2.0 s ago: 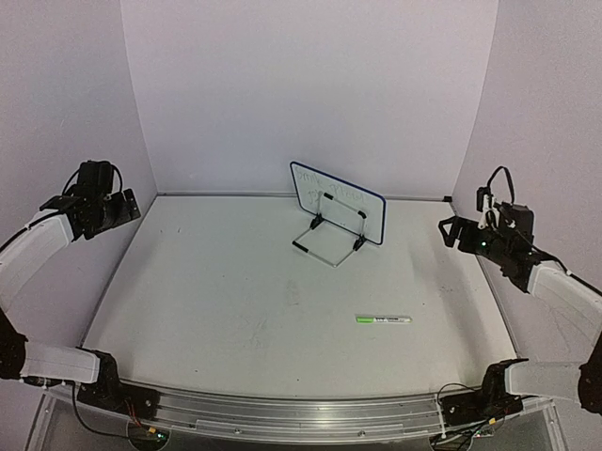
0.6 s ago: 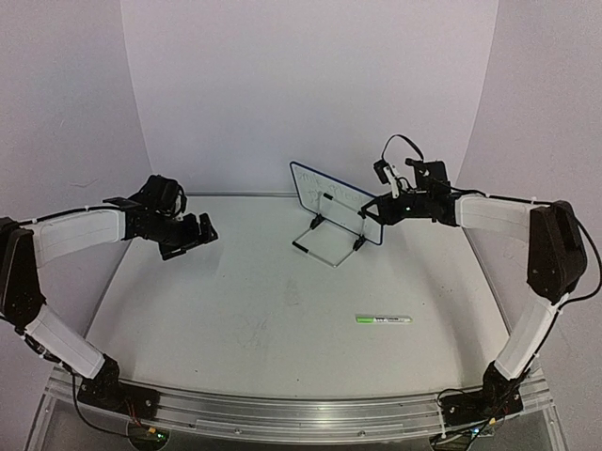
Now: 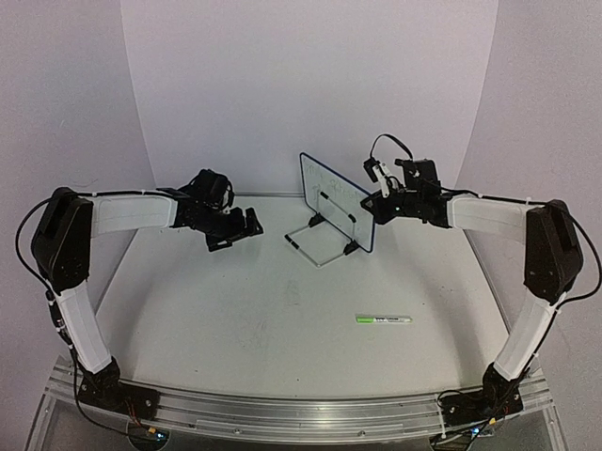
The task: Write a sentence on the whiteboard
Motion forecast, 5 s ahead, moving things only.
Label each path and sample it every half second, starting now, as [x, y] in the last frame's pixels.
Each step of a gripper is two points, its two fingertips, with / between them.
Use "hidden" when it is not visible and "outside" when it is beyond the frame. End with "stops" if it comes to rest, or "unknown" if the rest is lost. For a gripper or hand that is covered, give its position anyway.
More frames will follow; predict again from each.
blue-framed whiteboard with stand: [335, 204] [328, 210] [323, 213] [320, 214] [319, 214] [318, 214] [319, 214] [320, 214] [320, 214] [319, 215] [309, 223]
left gripper: [262, 232]/[253, 225] [267, 233]/[258, 226] [267, 233]/[258, 226] [274, 246]/[265, 237] [279, 246]/[271, 236] [281, 251]/[273, 242] [273, 256]/[264, 249] [277, 243]/[267, 238] [283, 238]/[273, 233] [283, 242]/[276, 239] [277, 244]/[272, 242]
right gripper: [360, 204]/[369, 198] [349, 213]/[357, 208] [327, 221]/[339, 216] [312, 225]/[326, 220] [316, 222]/[330, 218] [346, 217]/[357, 214] [374, 236]/[381, 232] [380, 248]/[387, 243] [381, 255]/[387, 250] [381, 255]/[386, 250] [373, 265]/[378, 261]

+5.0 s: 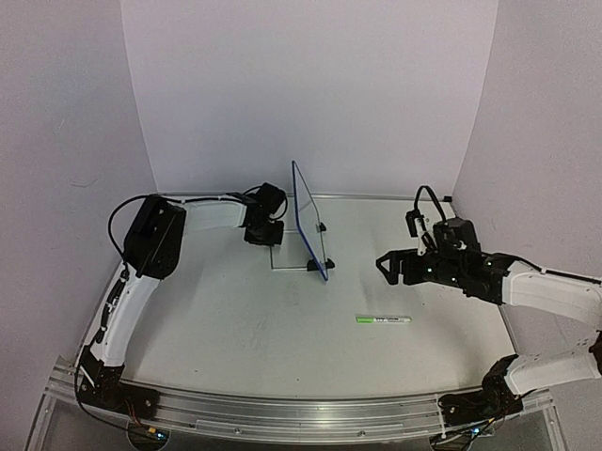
blue-framed whiteboard with stand: [309, 222] [295, 247] [299, 255] [299, 254] [298, 253] [308, 248] [313, 243] stops
left gripper: [277, 243]/[273, 241] [266, 256]/[263, 253] [269, 266]/[266, 262] [250, 246]/[246, 241] [232, 226]/[227, 220] [220, 213]/[214, 207] [212, 208]/[207, 203] [205, 212]/[200, 207] [198, 221]/[193, 215] [191, 229]/[186, 223] [191, 229]/[187, 223]
right gripper: [375, 263]/[380, 258] [345, 300]/[349, 295] [303, 314]/[309, 309] [299, 313]/[305, 308] [295, 311]/[302, 306] [290, 302]/[298, 297] [281, 295]/[291, 290] [302, 302]/[310, 297] [349, 312]/[353, 304] [396, 322]/[396, 312] [394, 321]/[394, 312]

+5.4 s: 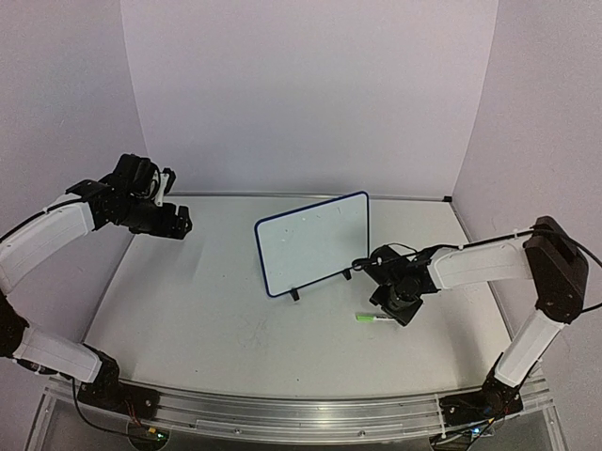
white marker: [385, 318] [385, 318] [384, 316] [384, 314] [385, 301] [387, 288] [373, 238] [338, 204] [323, 196] [320, 194] [316, 203]
green marker cap: [364, 318] [365, 318] [364, 317] [363, 316] [370, 310] [376, 303] [362, 256] [327, 226] [312, 218] [310, 216] [304, 223]
left gripper: [192, 229]/[187, 223] [192, 231]/[187, 224] [192, 231]/[188, 224] [194, 230]/[189, 224] [205, 228]/[201, 222] [217, 225]/[214, 220] [263, 223]/[261, 218] [308, 229]/[305, 223] [315, 228]/[312, 223] [314, 226]/[312, 221] [306, 233]/[304, 228]
right gripper: [392, 320]/[392, 313] [394, 321]/[394, 314] [393, 319]/[393, 313] [391, 317]/[391, 311] [390, 301]/[391, 297] [388, 285]/[391, 282] [374, 231]/[378, 227] [340, 194]/[345, 190] [326, 184]/[331, 181] [323, 181]/[328, 179] [330, 184]/[336, 180]

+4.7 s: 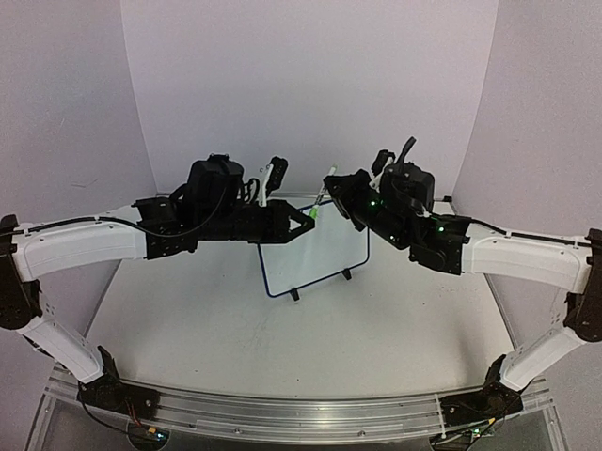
white marker: [322, 194] [311, 211] [310, 240] [309, 264] [315, 277] [318, 276] [319, 276] [316, 278] [320, 276] [345, 260] [368, 269]
green marker cap: [311, 215] [297, 230] [287, 256] [282, 276] [284, 287] [286, 287] [287, 287] [284, 288] [283, 288] [273, 285] [247, 296]
left gripper: [314, 225]/[312, 221] [298, 240]/[296, 235] [283, 264]/[282, 260] [276, 284]/[277, 278] [276, 294]/[278, 288] [278, 293]/[279, 288] [279, 293]/[280, 288] [276, 295]/[277, 290] [275, 295]/[276, 290] [266, 291]/[267, 286] [242, 303]/[243, 297]
right gripper: [324, 181]/[329, 179] [336, 187]/[341, 181] [352, 216]/[355, 212] [325, 258]/[325, 252] [321, 267]/[318, 259] [315, 274]/[312, 269] [310, 282]/[309, 276] [309, 284]/[307, 278] [313, 282]/[311, 276] [346, 262]/[345, 258] [365, 272]/[364, 267]

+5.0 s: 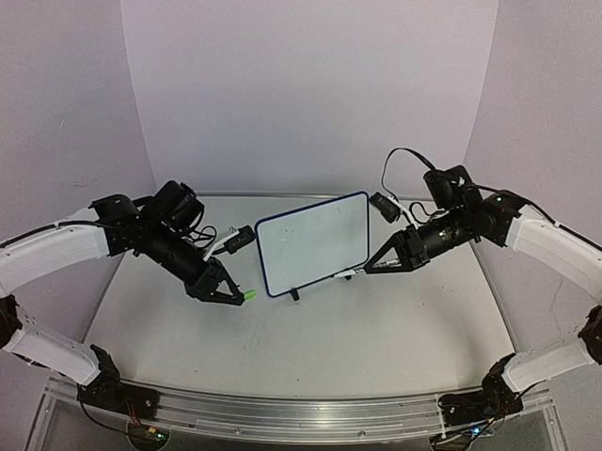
white marker: [368, 269] [384, 256] [383, 259] [382, 262] [383, 262] [385, 262] [382, 257] [362, 247] [339, 244] [322, 242] [312, 238]
green marker cap: [247, 296] [232, 297] [235, 303] [237, 308] [235, 322] [231, 324] stops
left gripper: [242, 303]/[243, 297] [231, 303]/[229, 299] [234, 309]/[233, 304] [237, 314]/[235, 309] [241, 316]/[234, 311] [241, 305]/[235, 299] [240, 269]/[238, 263] [255, 239]/[254, 231] [260, 239]/[260, 233] stops
right gripper: [365, 272]/[364, 267] [381, 259]/[381, 255] [380, 262]/[380, 257] [379, 265]/[379, 260] [380, 265]/[380, 261] [382, 265]/[382, 260] [380, 259]/[380, 255] [360, 249]/[360, 245] [337, 247]/[337, 242] [320, 244]/[320, 240] [309, 241]/[309, 236]

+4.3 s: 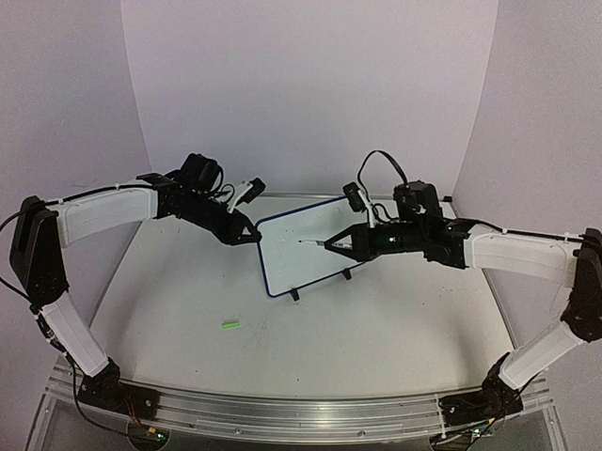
white marker: [327, 243] [317, 240] [306, 236] [295, 232] [293, 231] [291, 236] [292, 246] [295, 244] [293, 241] stops
right gripper: [325, 246]/[325, 241] [314, 242]/[314, 238] [303, 239]/[303, 234] [292, 235]/[292, 230] [290, 233]/[290, 229] [288, 238]/[288, 234] [290, 249]/[290, 244] [293, 246]/[293, 242] [291, 244]/[291, 239] stops

